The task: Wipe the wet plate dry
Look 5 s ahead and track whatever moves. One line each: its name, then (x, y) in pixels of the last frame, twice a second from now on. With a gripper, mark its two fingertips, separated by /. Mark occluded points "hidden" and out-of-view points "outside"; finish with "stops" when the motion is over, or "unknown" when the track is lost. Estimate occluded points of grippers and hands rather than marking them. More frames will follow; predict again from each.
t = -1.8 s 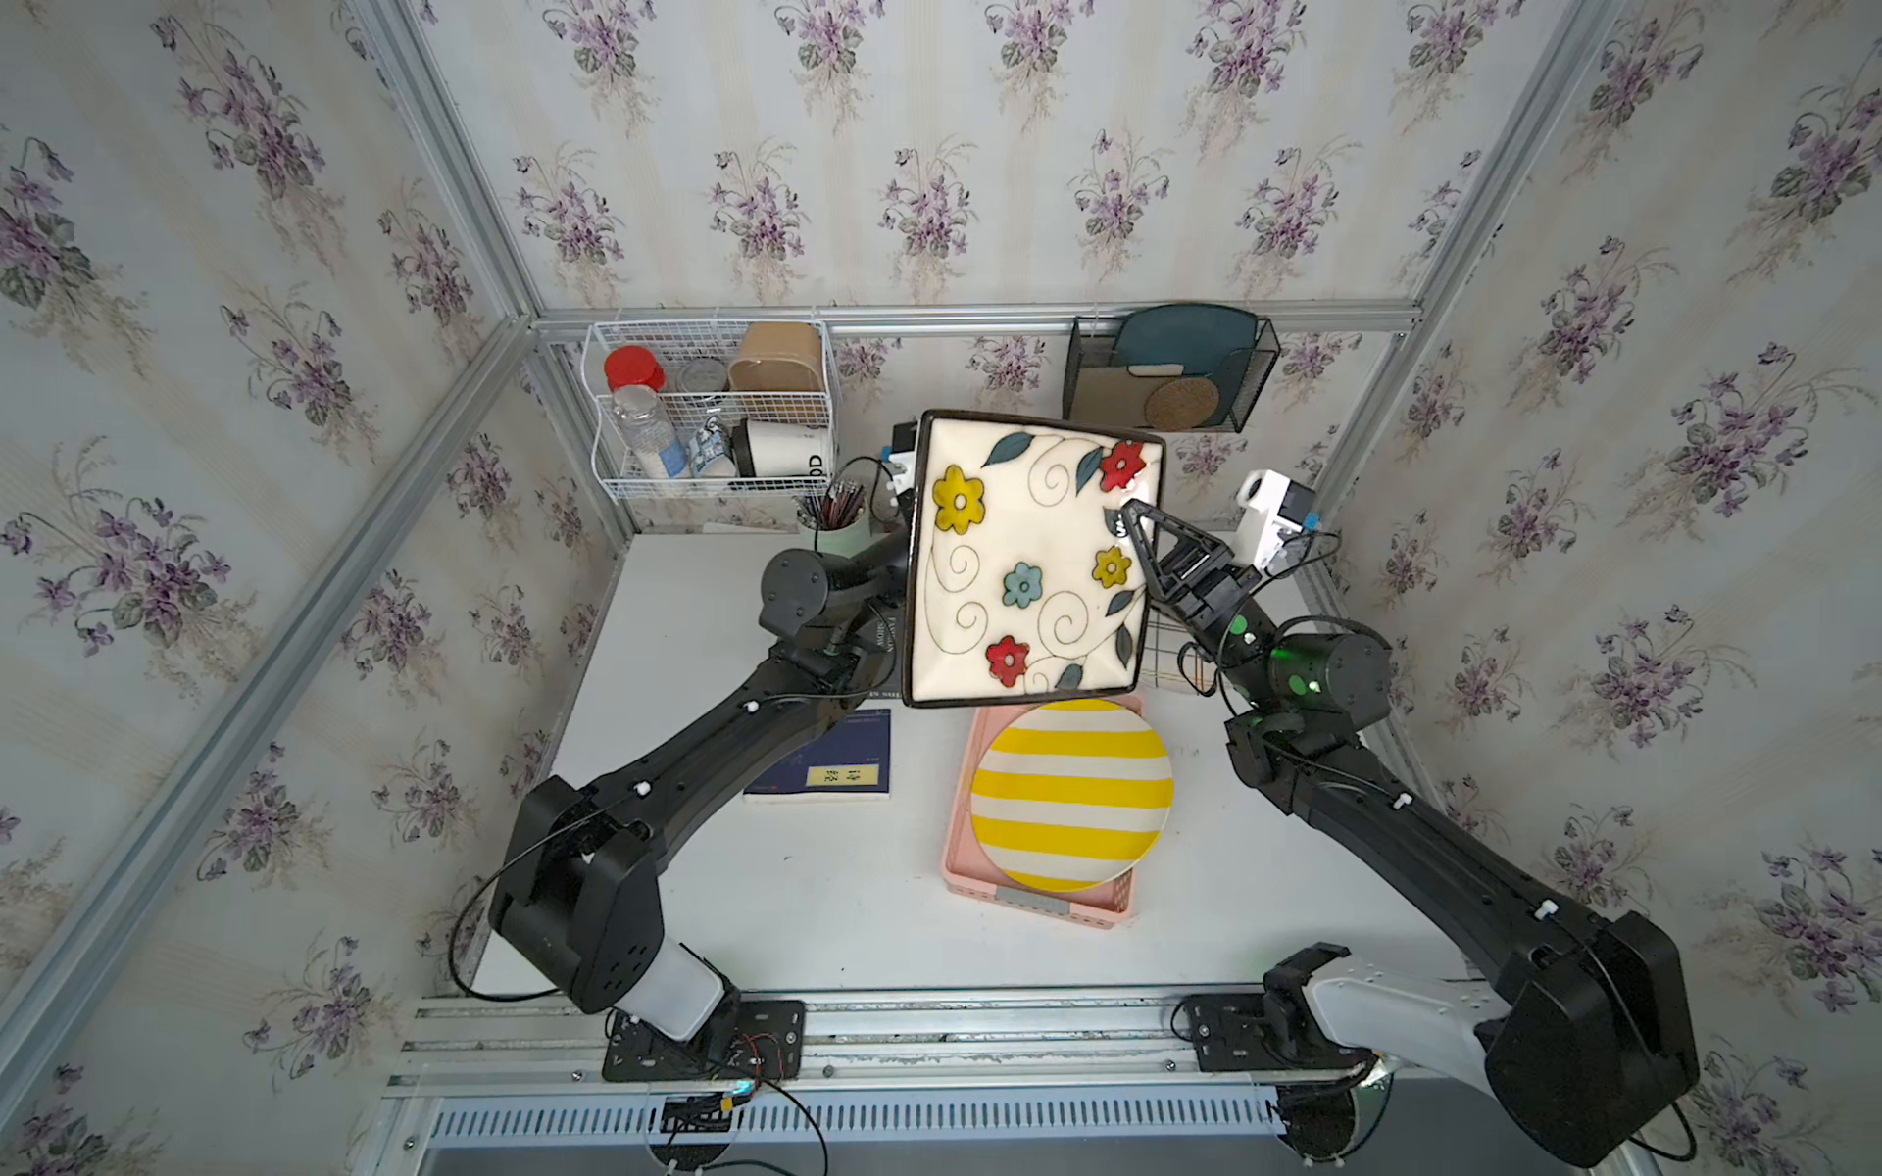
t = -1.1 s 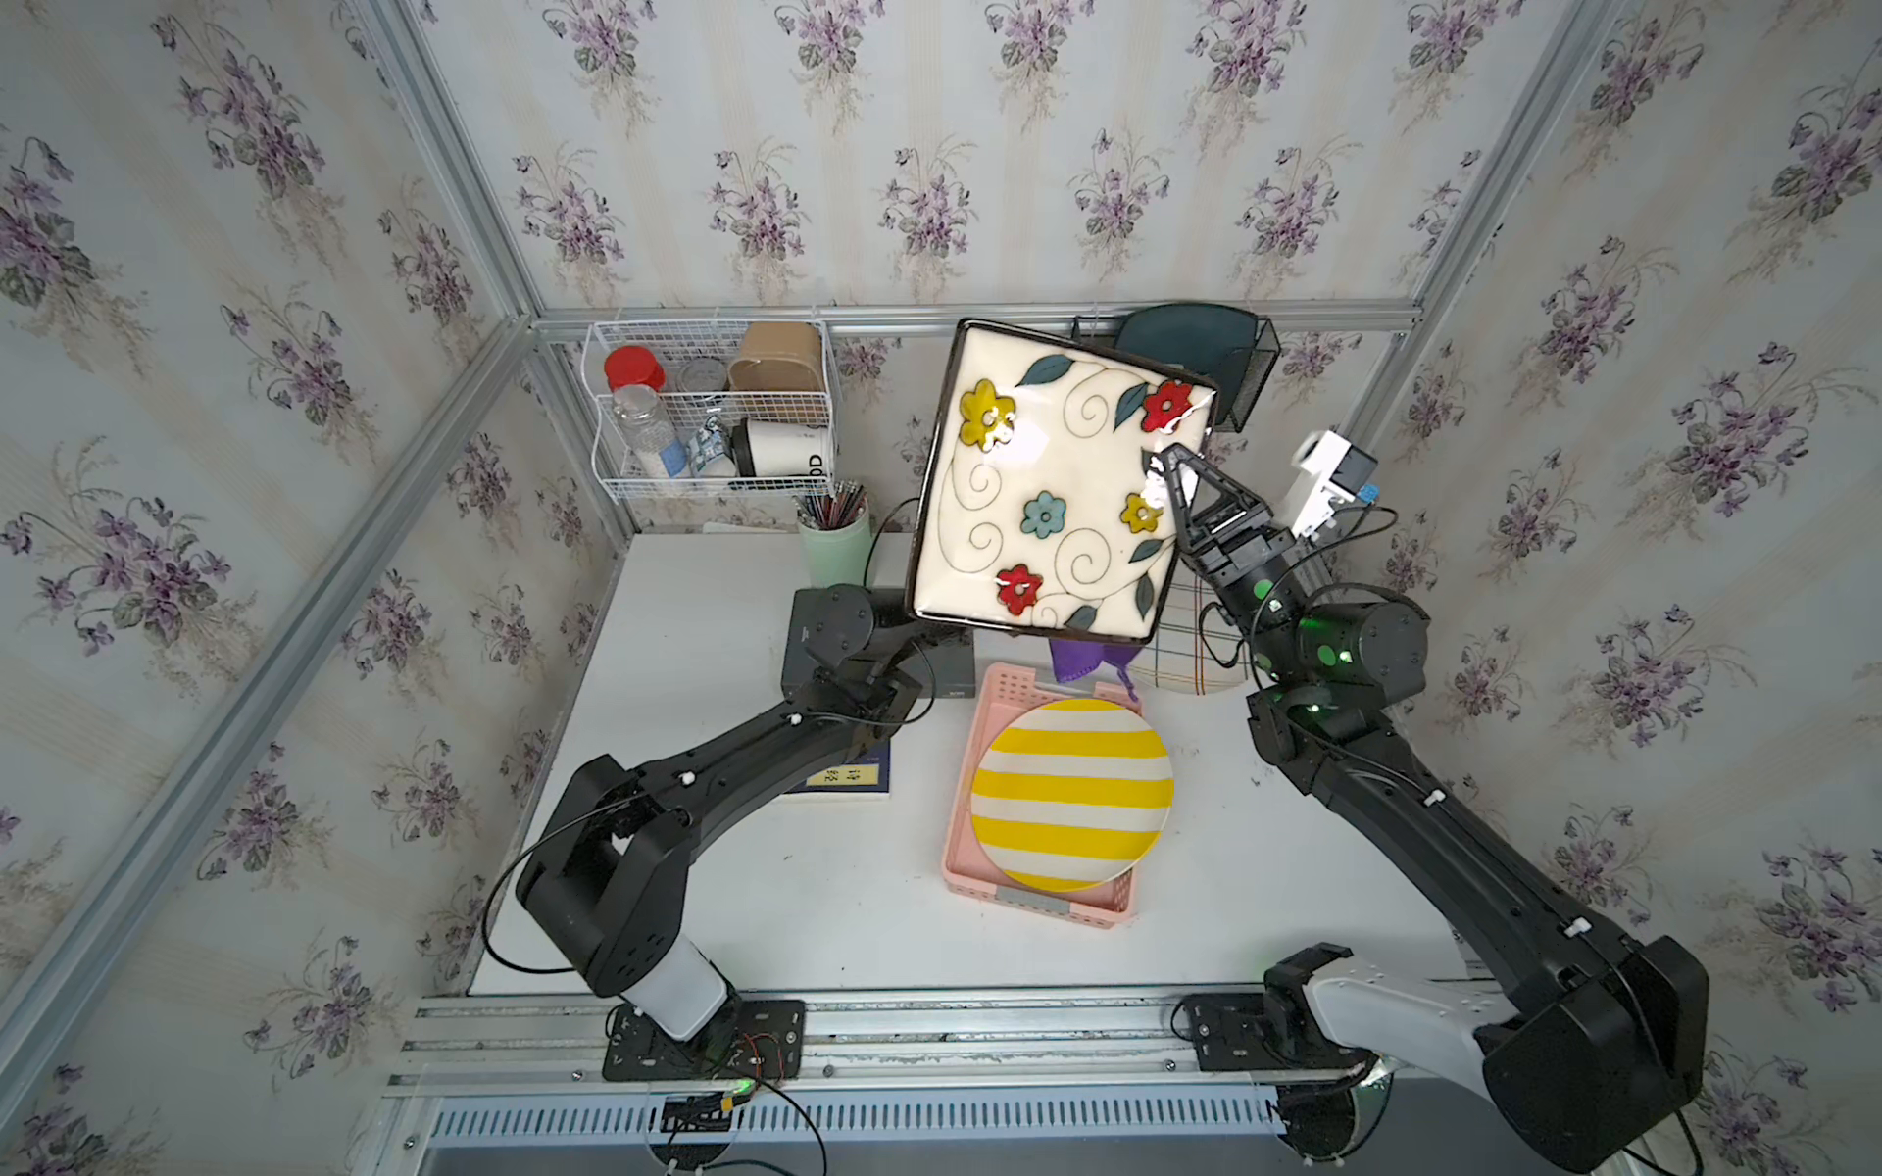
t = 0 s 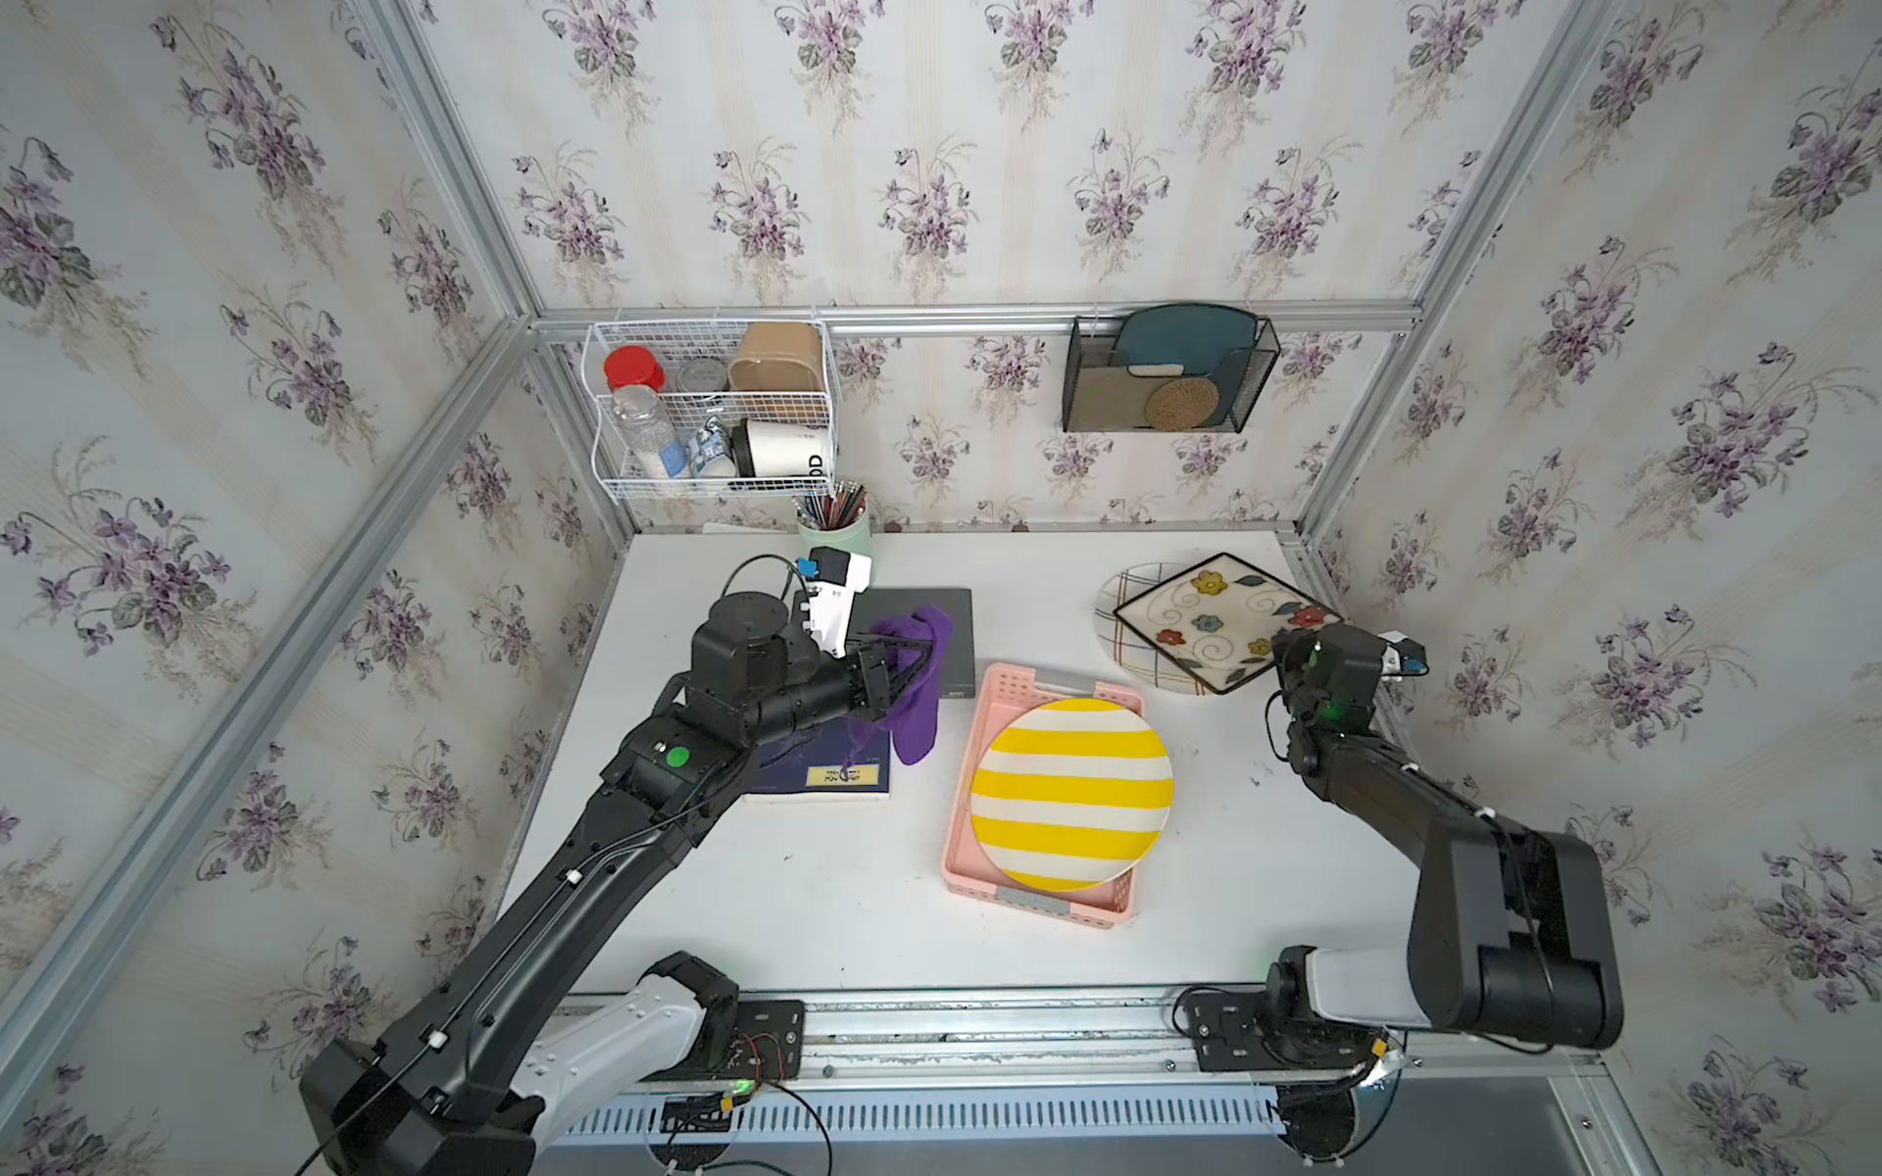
square floral plate: (1223, 620) (1194, 626) stops
yellow striped round plate: (1070, 794) (1070, 794) (1070, 794) (1070, 794) (1070, 794) (1073, 789) (1076, 783) (1070, 731) (1058, 694) (1053, 666) (1033, 656)
purple cloth: (914, 682) (917, 679) (900, 688) (890, 708) (881, 728) (886, 732) (895, 732) (957, 730) (1034, 748) (1032, 728) (979, 678)
robot's left gripper: (928, 646)/(932, 647) (937, 645)/(940, 645) (921, 651)/(926, 651) (894, 700)/(899, 700) (903, 694)/(907, 694) (911, 695)/(915, 695) (915, 691)/(920, 691) (977, 692)/(981, 693) (1028, 732)/(1032, 734) (1019, 690)/(1024, 691) (1008, 659)/(1012, 660)
robot's right gripper: (1298, 628)/(1300, 636) (1262, 635)/(1263, 641) (1277, 598)/(1297, 655) (1207, 675)/(1235, 716) (1142, 775)/(1169, 798) (1144, 770)/(1165, 788) (1152, 771)/(1156, 774) (1156, 724)/(1160, 727) (1146, 680)/(1148, 684) (1146, 669)/(1148, 672) (1122, 662)/(1124, 665)

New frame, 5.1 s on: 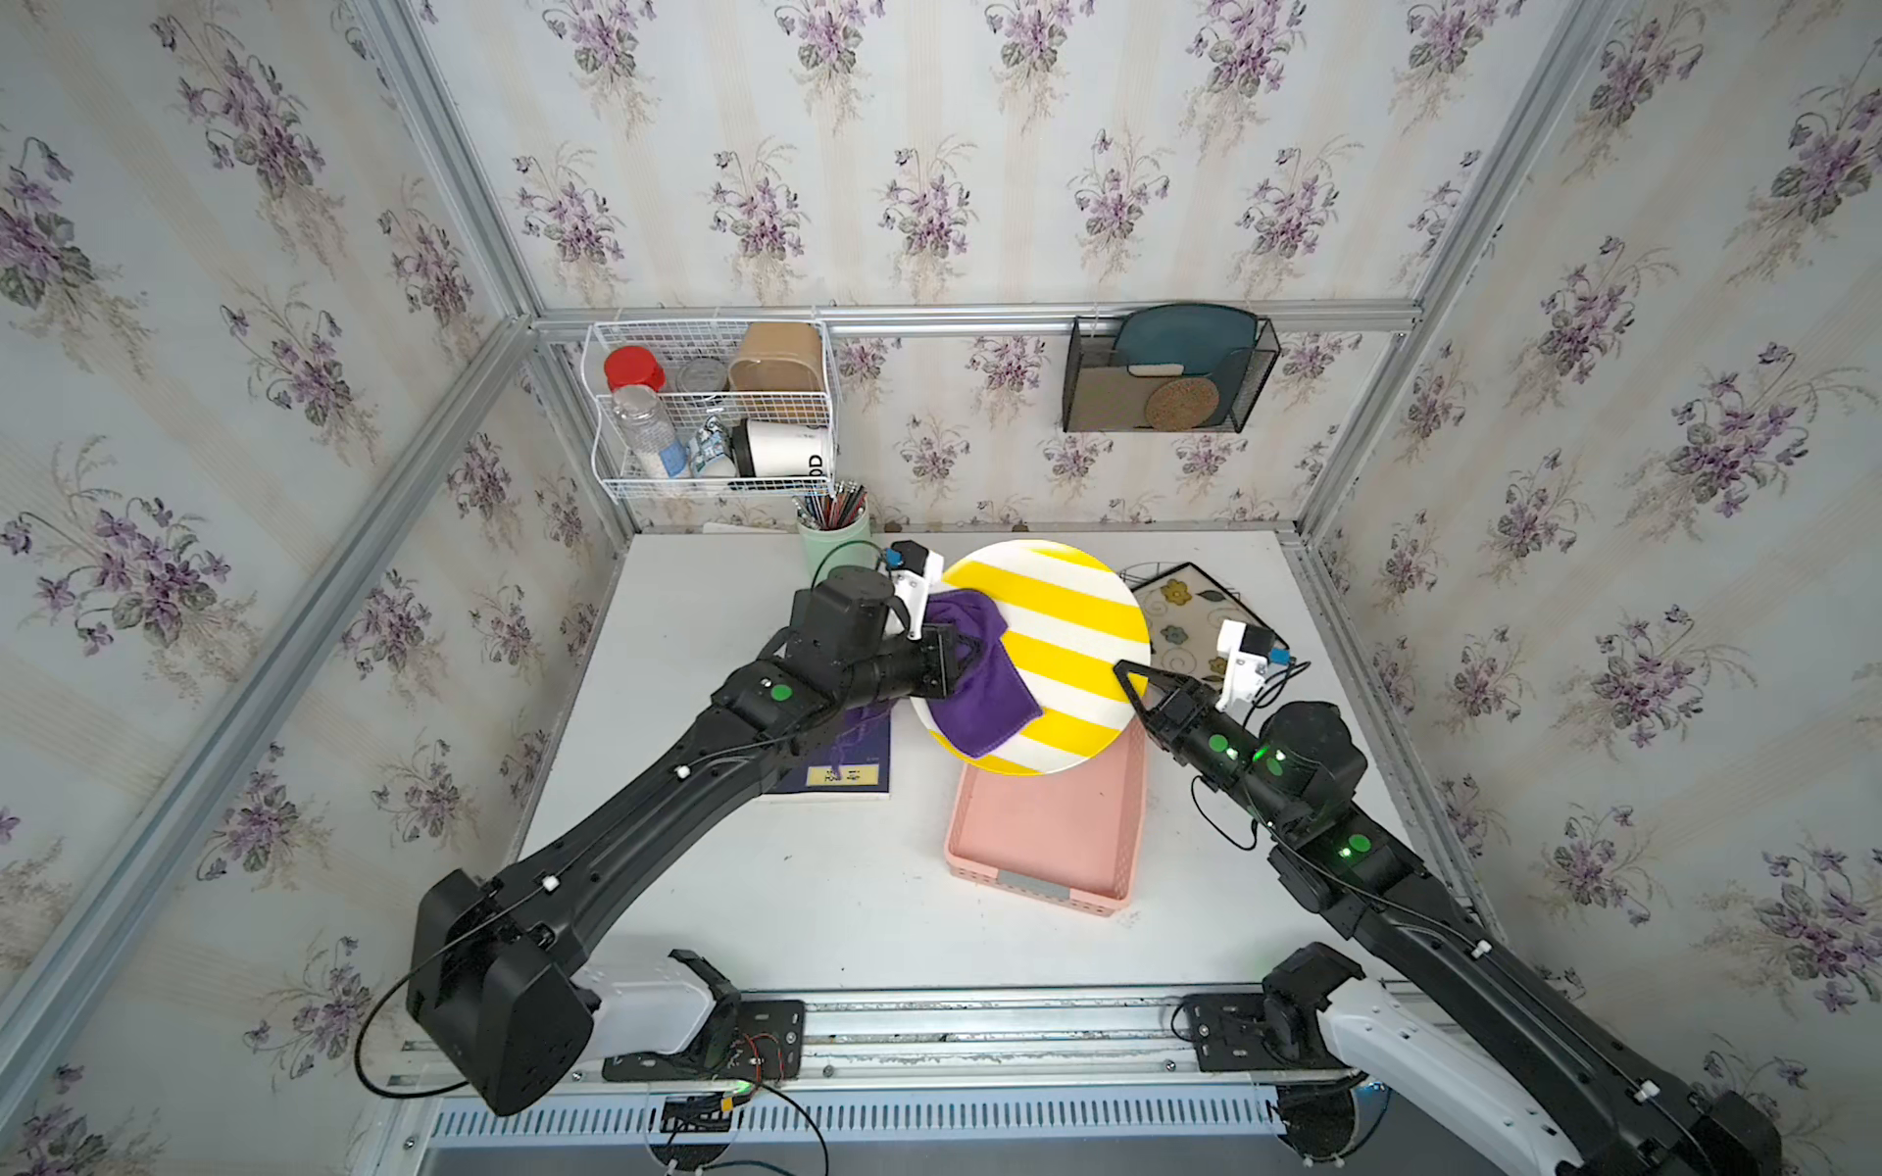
yellow striped round plate: (1029, 656) (976, 703) (935, 717) (954, 687) (1079, 575) (1050, 561) (1016, 547) (1047, 506) (1059, 453) (1070, 494) (1005, 544)
purple cloth: (970, 670) (970, 659) (1015, 659) (948, 653) (905, 657) (917, 560) (959, 488) hidden (1059, 600) (947, 585) (933, 614)
robot's left gripper: (977, 648)/(981, 648) (976, 634)/(980, 635) (1035, 644)/(1038, 646) (943, 625)/(947, 625) (912, 617)/(916, 618) (905, 532)/(904, 530) (963, 475)/(958, 474) (991, 488)/(986, 486) (1056, 536)/(1052, 534) (964, 543)/(965, 545) (982, 598)/(988, 600)
robot's right gripper: (1115, 665)/(1117, 668) (1071, 689)/(1073, 691) (1026, 692)/(1028, 694) (1054, 674)/(1056, 676) (1175, 608)/(1174, 610) (1153, 578)/(1150, 579) (1108, 555)/(1103, 554) (1151, 527)/(1147, 526) (1171, 469)/(1166, 467) (1189, 516)/(1187, 517) (1079, 564)/(1080, 565)

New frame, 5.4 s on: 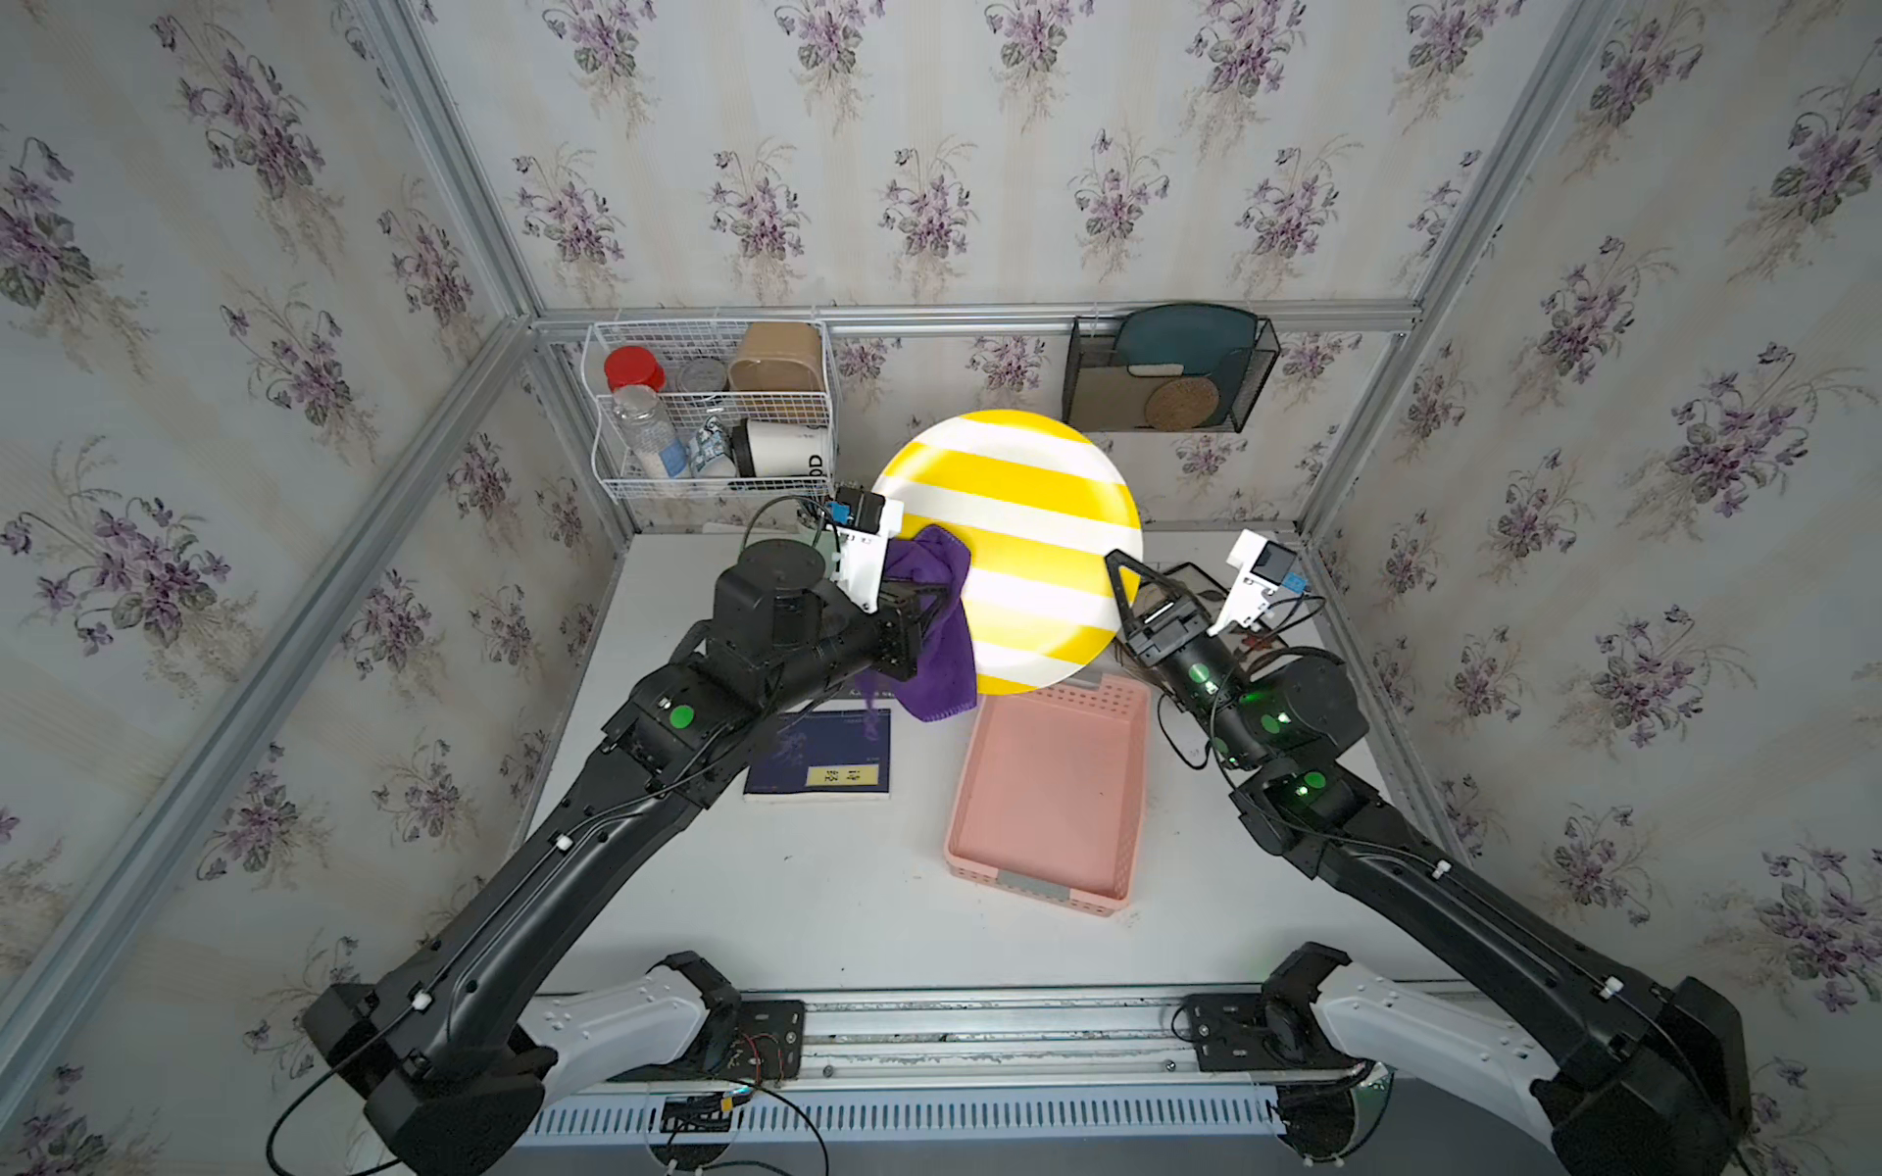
yellow striped round plate: (1000, 550) (946, 615) (930, 639) (1026, 568) (1026, 550) (1029, 511) (1012, 524) (1114, 478) (1216, 548) (1222, 603) (1206, 633)
purple cloth: (926, 623) (898, 605) (908, 611) (910, 608) hidden (1029, 570) hidden (965, 597) (882, 649) (834, 723) (854, 760)
robot's left gripper: (943, 589)/(948, 591) (908, 566)/(913, 566) (960, 581)/(965, 582) (974, 605)/(977, 605) (922, 516)/(922, 513) (1021, 502)/(1018, 499) (977, 450)/(973, 448) (1008, 546)/(1005, 543) (886, 589)/(890, 589) (848, 689)/(853, 690) (868, 732)/(895, 732)
robot's right gripper: (1109, 555)/(1111, 556) (1070, 583)/(1072, 583) (1044, 610)/(1047, 610) (1080, 581)/(1082, 581) (1152, 563)/(1151, 564) (1121, 518)/(1118, 518) (1113, 557)/(1110, 557) (1222, 464)/(1219, 464) (1313, 580)/(1314, 585) (1290, 624)/(1292, 630) (1260, 632)/(1279, 686)

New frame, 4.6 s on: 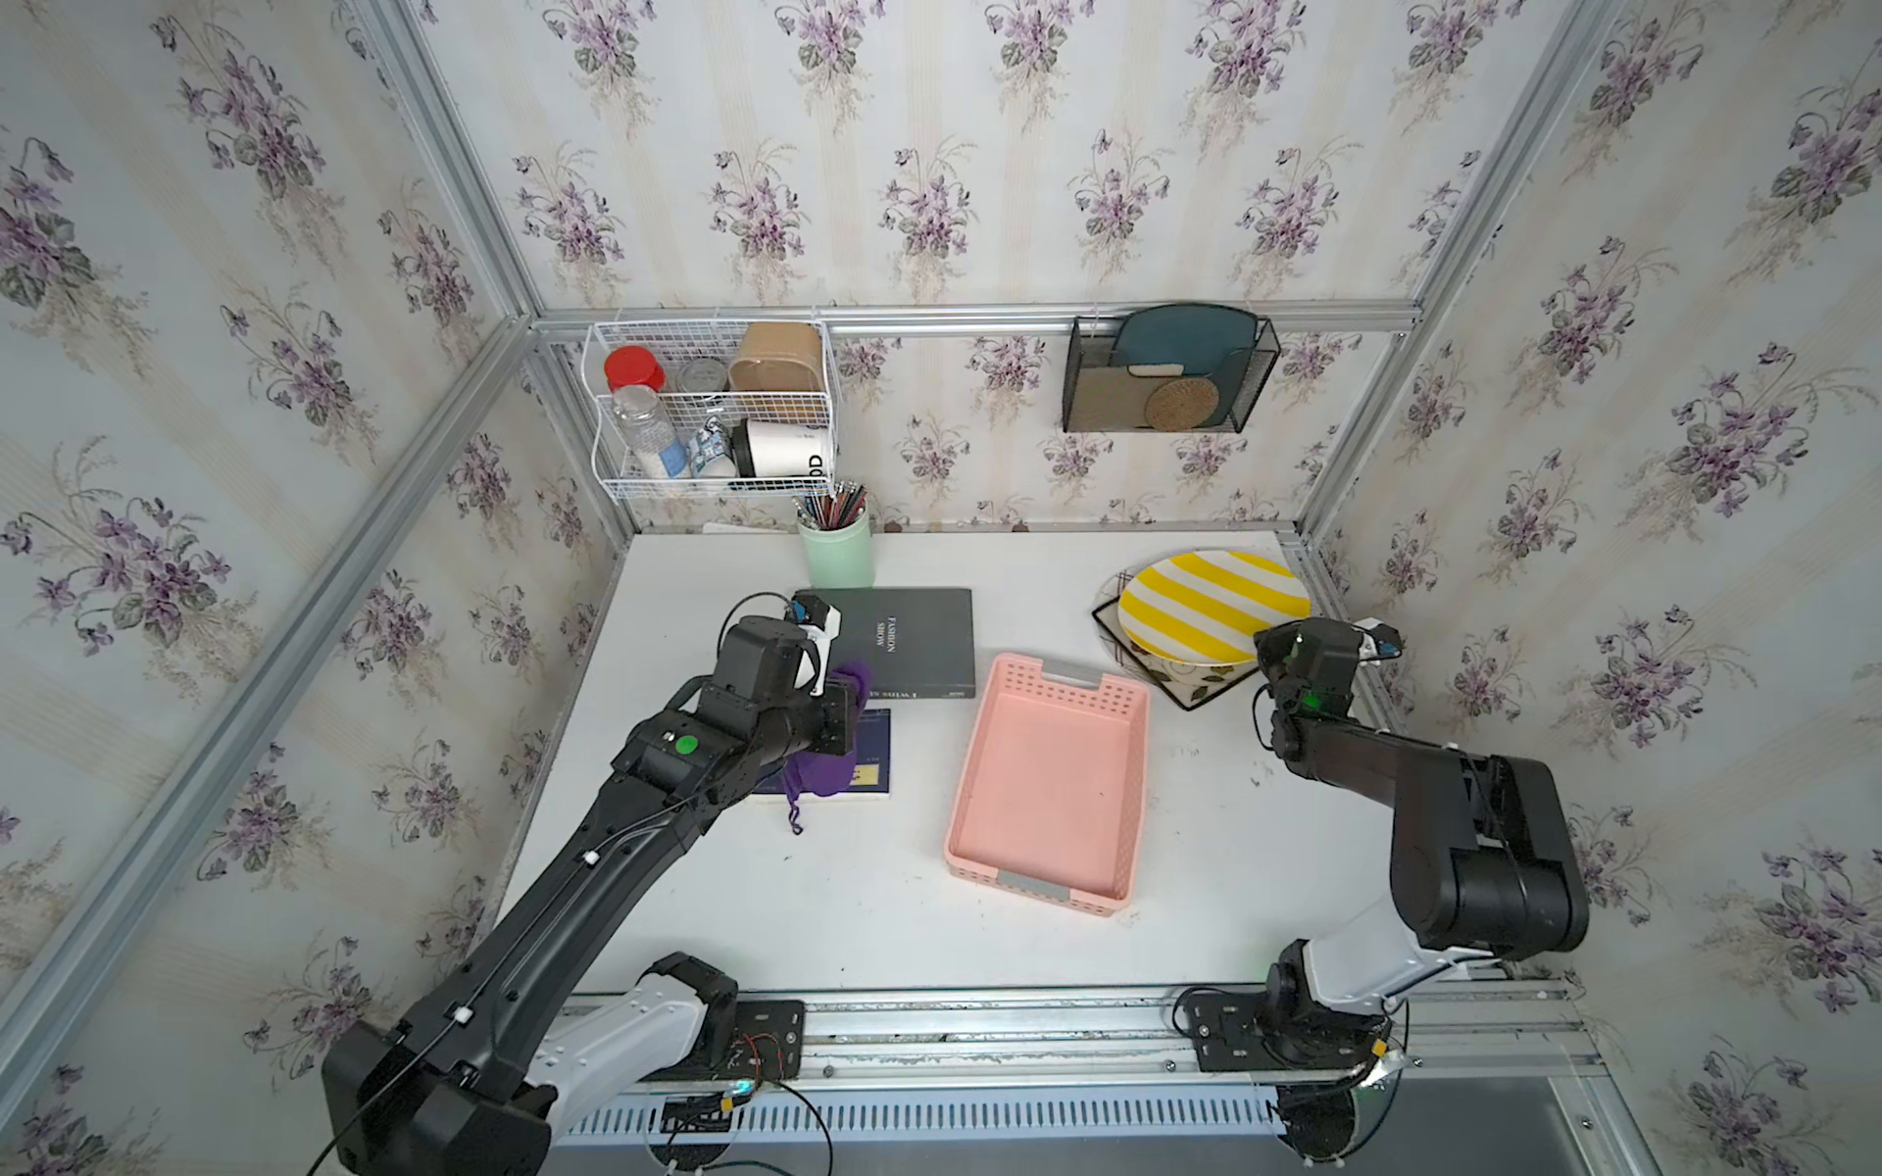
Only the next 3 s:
yellow striped round plate: (1217, 609) (1204, 639) stops
purple cloth: (829, 738) (860, 765) stops
robot's left gripper: (851, 699)/(857, 699) (858, 734)/(906, 735) (841, 716)/(905, 718) (748, 735)/(810, 735) (705, 710)/(764, 706) (699, 680)/(762, 674) (701, 682)/(765, 677)
robot's right gripper: (1283, 626)/(1285, 632) (1267, 620)/(1291, 680) (1285, 616)/(1323, 676) (1258, 677)/(1314, 724) (1209, 700)/(1286, 718) (1223, 674)/(1299, 691) (1205, 664)/(1280, 674)

